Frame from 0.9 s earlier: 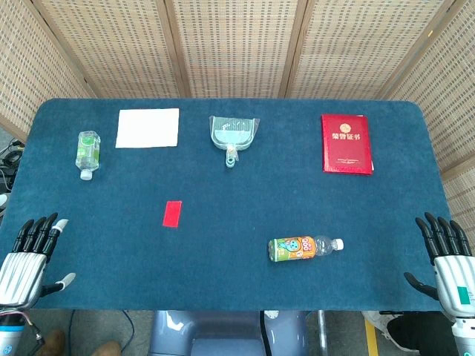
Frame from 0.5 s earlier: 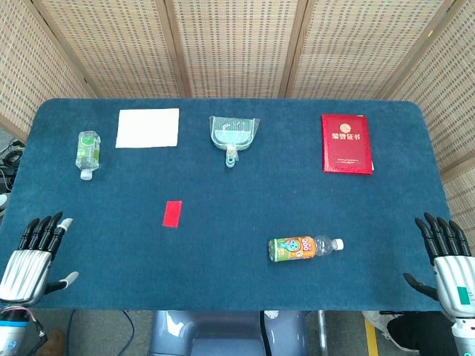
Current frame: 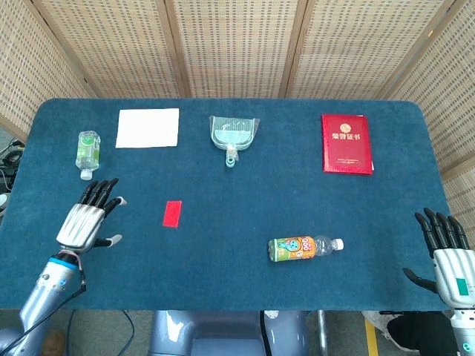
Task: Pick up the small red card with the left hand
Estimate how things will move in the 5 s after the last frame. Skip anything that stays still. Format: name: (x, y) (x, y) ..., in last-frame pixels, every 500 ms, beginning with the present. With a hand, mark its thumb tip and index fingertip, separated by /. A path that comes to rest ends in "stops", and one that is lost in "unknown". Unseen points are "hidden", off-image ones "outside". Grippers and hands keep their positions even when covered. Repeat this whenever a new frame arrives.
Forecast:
left robot hand: (121, 237)/(125, 202) (155, 229)/(160, 206) (166, 228)/(171, 209) (169, 229)/(174, 211) (172, 229)/(175, 210) (174, 219)/(174, 200) (165, 220)/(168, 202) (164, 225)/(168, 208) (165, 228)/(169, 212) (168, 229)/(172, 214) (168, 222)/(171, 214)

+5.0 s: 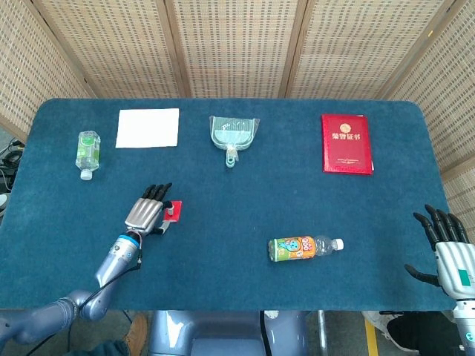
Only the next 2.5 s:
small red card: (173, 211) (173, 212) (173, 212) (175, 188) (185, 196) (201, 236)
left robot hand: (168, 222)/(171, 214) (170, 221)/(171, 217) (170, 220)/(170, 217) (170, 190)/(169, 187) (176, 193)/(175, 189) (187, 229)/(187, 225)

